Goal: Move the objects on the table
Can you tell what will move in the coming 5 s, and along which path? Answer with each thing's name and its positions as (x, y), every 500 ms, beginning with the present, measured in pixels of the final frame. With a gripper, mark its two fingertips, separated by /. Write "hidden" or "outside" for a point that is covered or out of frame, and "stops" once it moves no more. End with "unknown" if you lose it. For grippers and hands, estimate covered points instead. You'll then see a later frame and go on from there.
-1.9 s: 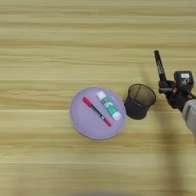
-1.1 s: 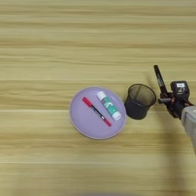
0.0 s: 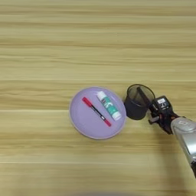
robot gripper: (149, 109)/(154, 106) (147, 111)/(157, 104) (144, 112)/(161, 99) (144, 110)/(166, 97) (143, 109)/(167, 95) (139, 98)/(167, 87) (137, 92)/(164, 84) (138, 92)/(161, 86) (140, 93)/(158, 89) (143, 94)/(153, 92) (145, 94)/(149, 93)

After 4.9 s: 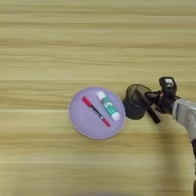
black mesh pen holder: (138, 101) (138, 100) (141, 97) (148, 93) (156, 89) (166, 89) (172, 92) (170, 97) (169, 98) stops
robot gripper: (145, 95)/(149, 94) (145, 93)/(149, 92) (148, 90)/(152, 90) (157, 86)/(161, 86) (166, 82)/(170, 83) (177, 84)/(181, 84) (183, 86)/(186, 87) (178, 90)/(182, 91) (179, 91)/(183, 92) (177, 89)/(187, 90) (175, 85)/(192, 87)

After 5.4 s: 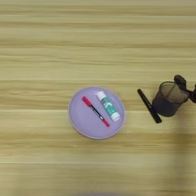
robot gripper: (175, 76)/(194, 80) (165, 64)/(191, 69) (131, 71)/(156, 67) (106, 84)/(130, 78) (98, 94)/(121, 87) (98, 102)/(121, 93) (99, 108)/(120, 98) (99, 111)/(120, 101) (99, 115)/(120, 103) (100, 116)/(119, 105) (102, 115)/(119, 105)

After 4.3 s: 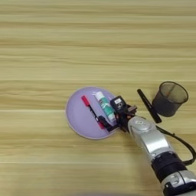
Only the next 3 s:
purple plate: (94, 113) (94, 113) (94, 113) (93, 114) (90, 116) (90, 115) (91, 110)
red and black pen: (93, 112) (93, 112) (92, 112) (91, 113) (88, 115) (88, 115) (89, 110)
green and white glue stick: (106, 107) (106, 107) (106, 107) (105, 106) (103, 103) (104, 101) (106, 96)
robot gripper: (99, 117)/(119, 105) (101, 115)/(119, 105) (104, 114)/(119, 105) (106, 113)/(118, 106) (108, 113)/(116, 107) (109, 111)/(116, 106) (110, 107)/(118, 102)

